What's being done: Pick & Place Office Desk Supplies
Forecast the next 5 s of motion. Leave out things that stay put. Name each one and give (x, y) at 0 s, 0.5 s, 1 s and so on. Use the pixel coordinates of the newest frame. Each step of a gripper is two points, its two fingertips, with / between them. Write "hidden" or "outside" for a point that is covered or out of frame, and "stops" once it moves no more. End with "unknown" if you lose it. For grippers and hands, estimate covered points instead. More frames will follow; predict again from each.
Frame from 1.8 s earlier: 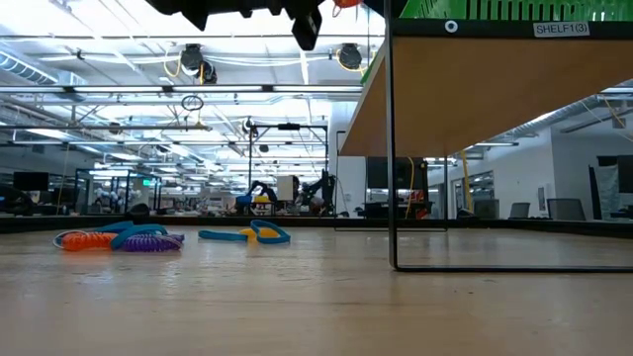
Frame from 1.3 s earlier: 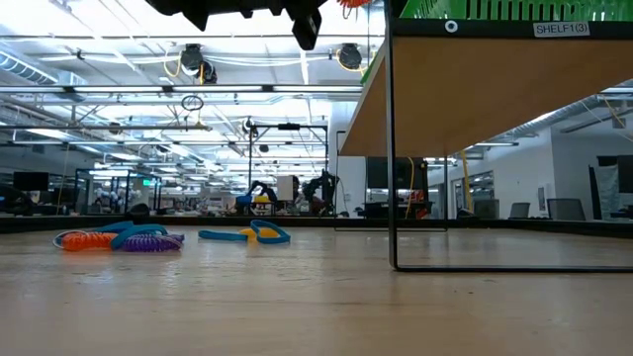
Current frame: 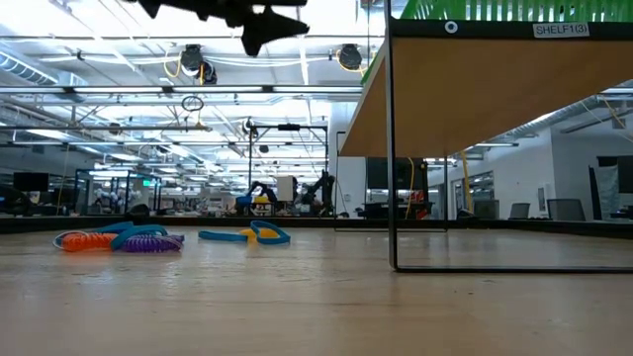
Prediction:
blue rubber band: (270, 232) (270, 232) (270, 232) (270, 232) (270, 232) (270, 232) (270, 232) (270, 232) (268, 230) (276, 195) (298, 112)
robot's left gripper: (308, 27)/(307, 1) (276, 41)/(275, 13) (277, 43)/(276, 15) (277, 47)/(275, 19) (260, 101)/(258, 77) (254, 200)/(265, 182) (256, 230)/(269, 211) (255, 231)/(268, 211) (259, 225)/(264, 218) (274, 199)/(274, 199) (294, 94)/(294, 94)

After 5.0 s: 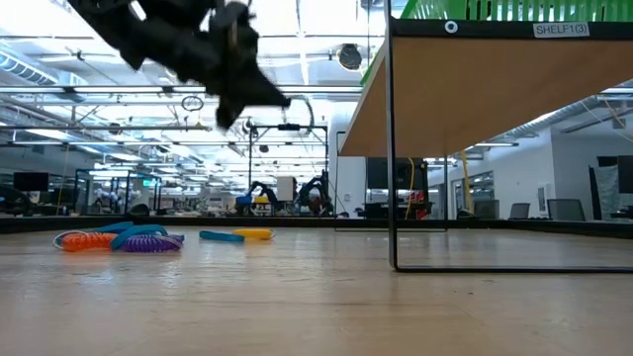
blue rubber band: (298, 116) (308, 55) (328, 24) (342, 6) (343, 8) (345, 11) hidden hidden hidden hidden hidden
robot's left gripper: (292, 104)/(292, 103) (307, 39)/(307, 38) (318, 9)/(318, 8) outside outside outside outside (296, 19)/(298, 0) (290, 48)/(294, 30) (284, 68)/(287, 51) (233, 136)/(232, 128)
robot's right gripper: outside (427, 0)/(418, 13) (391, 8)/(384, 24) (339, 17)/(335, 40) (329, 40)/(328, 49) (330, 37)/(330, 37) (365, 24)/(365, 25) (415, 35)/(415, 35) (428, 40)/(425, 43) (433, 32)/(421, 49) (434, 33)/(421, 49)

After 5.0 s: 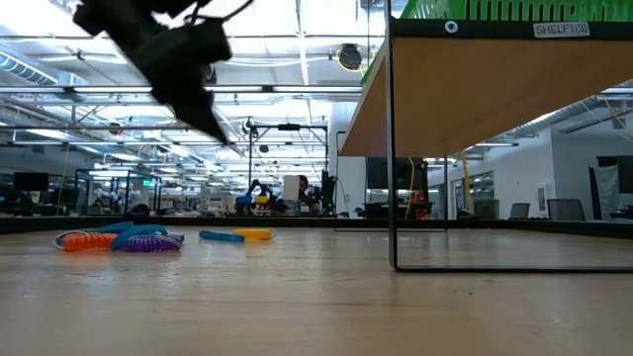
blue rubber band: (223, 235) (225, 235) (226, 234) (231, 224) (243, 185) (279, 76) (305, 11) hidden hidden hidden hidden
robot's left gripper: (230, 142)/(227, 135) (231, 215)/(224, 219) (219, 251)/(213, 256) (219, 252)/(219, 252) (244, 180)/(244, 180) (284, 67)/(284, 67) outside outside outside outside outside
robot's right gripper: (434, 33)/(421, 49) (434, 33)/(421, 49) (433, 33)/(421, 49) (433, 34)/(421, 48) (433, 33)/(421, 48) (425, 21)/(414, 37) (390, 18)/(381, 33) (363, 2)/(353, 28) (336, 1)/(326, 27) (329, 14)/(325, 25) (327, 21)/(327, 21)

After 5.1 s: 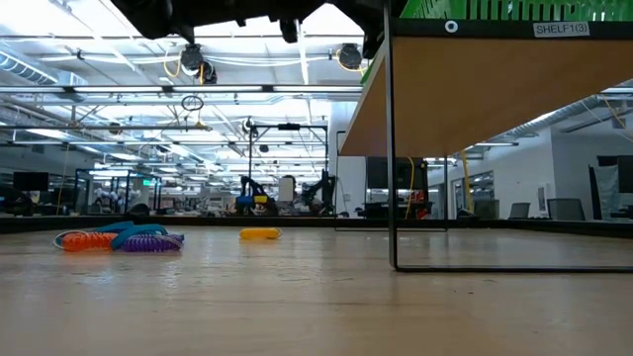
blue rubber band: (109, 229) (109, 229) (109, 229) (109, 229) (109, 229) (109, 229) (108, 230) (107, 230) (121, 216) (188, 126) (274, 8)
robot's left gripper: outside outside (310, 57)/(313, 38) (311, 66)/(314, 47) (234, 151)/(236, 136) (128, 201)/(138, 196) (80, 233)/(85, 239) (104, 246)/(103, 247) (116, 233)/(116, 233) (192, 138)/(192, 138) outside
robot's right gripper: (327, 21)/(326, 21) (356, 22)/(356, 23) (411, 47)/(411, 47) (419, 48)/(411, 58) (431, 34)/(416, 52) (433, 35)/(418, 52) (433, 35)/(418, 52) (433, 35)/(418, 51) (433, 36)/(419, 52) (430, 31)/(417, 46) (400, 25)/(390, 40)

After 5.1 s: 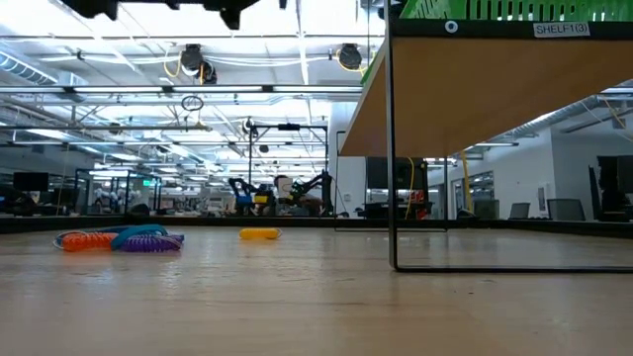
robot's left gripper: outside outside outside outside outside outside outside (314, 21)/(320, 2) (313, 24)/(320, 6) (313, 27)/(319, 8) (287, 141)/(298, 132)
robot's right gripper: (390, 24)/(381, 39) (344, 21)/(338, 39) (329, 3)/(321, 28) (316, 7)/(311, 28) (313, 21)/(312, 25) (313, 29)/(313, 29) (340, 24)/(340, 25) (393, 34)/(393, 34) (427, 56)/(426, 58) (433, 58)/(422, 69) (421, 29)/(409, 44)

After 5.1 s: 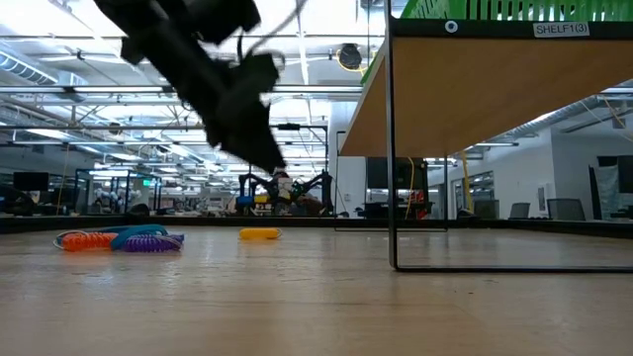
yellow spiral keychain: (260, 233) (257, 228) (255, 223) (252, 218) (305, 70) (314, 29) (318, 13) (321, 9) hidden hidden hidden
robot's left gripper: (278, 169)/(289, 165) (253, 233)/(266, 238) (250, 241)/(259, 243) (261, 218)/(261, 218) (319, 66)/(319, 66) (329, 1)/(330, 1) outside outside outside outside (294, 51)/(304, 40)
robot's right gripper: (420, 26)/(408, 41) (420, 26)/(408, 40) (420, 26)/(408, 40) (419, 23)/(407, 38) (388, 25)/(380, 39) (351, 28)/(346, 44) (328, 4)/(321, 22) (321, 6)/(316, 23) (319, 14)/(318, 16) outside outside

